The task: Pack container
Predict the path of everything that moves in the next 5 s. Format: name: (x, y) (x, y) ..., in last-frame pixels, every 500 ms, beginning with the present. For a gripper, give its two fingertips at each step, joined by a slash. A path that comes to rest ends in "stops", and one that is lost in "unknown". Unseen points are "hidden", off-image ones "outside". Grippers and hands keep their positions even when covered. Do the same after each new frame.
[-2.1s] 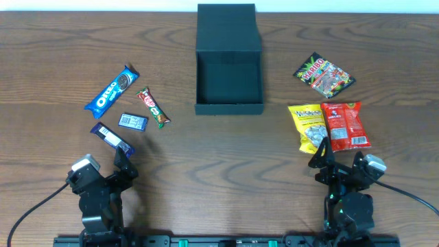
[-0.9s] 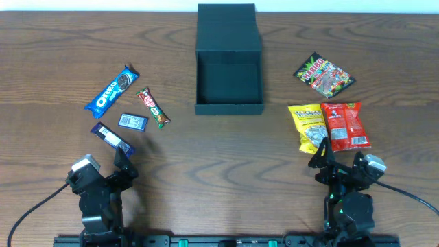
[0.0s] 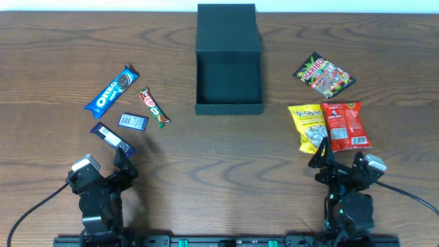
dark green box with open lid: (229, 60) (229, 60) (229, 60) (229, 60) (227, 63) (224, 70) (225, 77) (227, 85) stops
robot's right gripper: (326, 139)/(357, 152) (292, 146)/(313, 147) (284, 119)/(313, 122) (257, 78)/(288, 79) (253, 94)/(264, 93) (262, 101)/(262, 101) (258, 113)/(258, 113) (262, 126)/(262, 126) (249, 131)/(280, 132) (252, 75)/(288, 71) (304, 71)/(336, 71)

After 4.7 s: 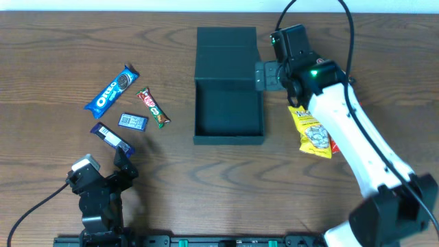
Haribo candy bag: (324, 75) (324, 75) (324, 75) (325, 74) (328, 71) (293, 75) (259, 78) (226, 91) (218, 106) (216, 112) (215, 113)
robot's right gripper: (264, 72)/(300, 68) (314, 70)/(345, 71) (311, 78)/(340, 74) (313, 82)/(339, 80) (320, 80)/(327, 80) (323, 78)/(325, 78) (285, 55)/(285, 55) (214, 84)/(214, 84) (216, 103)/(216, 103) (198, 101)/(225, 118) (217, 106)/(217, 106)

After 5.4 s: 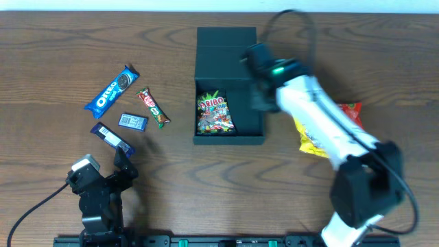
yellow candy bag: (311, 130) (311, 130) (303, 123) (293, 113) (267, 111) (240, 116) (241, 117) (239, 116) (235, 114) stops
robot's right gripper: (276, 102)/(276, 102) (291, 116)/(318, 113) (293, 119)/(312, 116) (308, 114)/(308, 114) (272, 73)/(272, 73) (245, 95)/(245, 95) (247, 97)/(247, 97) (227, 97)/(247, 87) (221, 107)/(221, 107) (235, 104)/(235, 104) (237, 117)/(237, 117)

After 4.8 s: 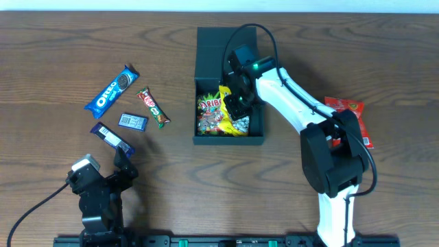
yellow candy bag: (234, 112) (236, 112) (237, 114) (235, 115) (240, 115) (244, 115) stops
robot's right gripper: (235, 116)/(235, 116) (253, 117)/(253, 117) (231, 99)/(231, 99) (227, 125)/(227, 125) (233, 127)/(233, 127) (240, 121)/(240, 121) (233, 96)/(233, 96) (236, 101)/(236, 101) (260, 77)/(260, 77) (387, 104)/(388, 105) (360, 123)/(382, 131)

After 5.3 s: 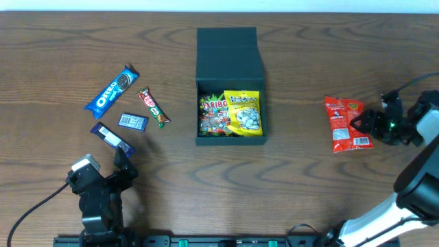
red candy bag: (348, 124) (344, 115) (330, 94) (261, 81) (220, 96) (219, 108) (218, 109) (213, 109) stops
robot's right gripper: (352, 123)/(368, 130) (349, 122)/(350, 123) (342, 88)/(343, 88) (242, 71)/(243, 71) (223, 100)/(224, 100) (226, 107)/(227, 108) (225, 111)/(226, 112) (218, 111)/(219, 112) (211, 101)/(232, 110) (221, 114)/(221, 114) (217, 122)/(217, 122)

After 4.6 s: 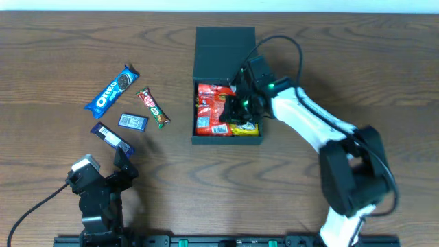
robot's left gripper: (90, 164)/(119, 148) (90, 164)/(119, 148) (90, 164)/(119, 148) (90, 164)/(119, 148) (90, 164)/(119, 148) (90, 164)/(119, 148) (90, 164)/(119, 148) (117, 155)/(135, 142) (84, 117)/(116, 102) (74, 74)/(109, 63) (83, 72)/(117, 70)
robot's right gripper: (220, 121)/(220, 121) (216, 121)/(216, 121) (231, 102)/(231, 102) (231, 101)/(231, 101) (232, 101)/(232, 101) (283, 24)/(292, 22) (276, 30)/(308, 23) (276, 30)/(308, 22) (274, 40)/(306, 32) (258, 83)/(284, 74) (246, 91)/(271, 82)

